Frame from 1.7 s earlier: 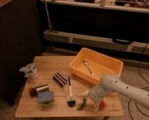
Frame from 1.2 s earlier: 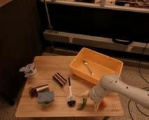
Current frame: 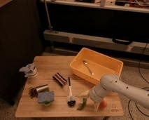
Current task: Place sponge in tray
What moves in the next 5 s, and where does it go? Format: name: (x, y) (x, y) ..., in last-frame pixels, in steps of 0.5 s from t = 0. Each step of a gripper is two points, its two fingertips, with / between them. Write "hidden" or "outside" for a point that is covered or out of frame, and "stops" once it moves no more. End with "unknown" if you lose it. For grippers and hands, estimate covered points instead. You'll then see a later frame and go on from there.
blue-gray sponge: (46, 97) (46, 97) (46, 97) (46, 97) (46, 97) (46, 97) (46, 97) (44, 97) (43, 97) (46, 89) (53, 77)
robot's right gripper: (92, 109)/(78, 97) (90, 107)/(75, 97) (75, 100)/(59, 94) (70, 99)/(55, 97) (67, 101)/(53, 97) (61, 100)/(46, 96) (58, 100)/(44, 96) (53, 100)/(44, 98) (49, 99)/(48, 99) (52, 96)/(51, 96) (57, 84)/(56, 83)

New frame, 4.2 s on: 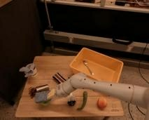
blue-gray sponge: (43, 97) (49, 84) (55, 72) (69, 63) (74, 59) (81, 58) (93, 57) (103, 56) (103, 60) stops
robot's right gripper: (50, 99)/(49, 99) (54, 92)/(53, 92) (61, 76)/(60, 76) (78, 63)/(77, 63) (79, 63)/(78, 62) (81, 62)/(81, 61) (96, 57)/(96, 57) (106, 60)/(105, 59) (107, 64)/(105, 60) stops

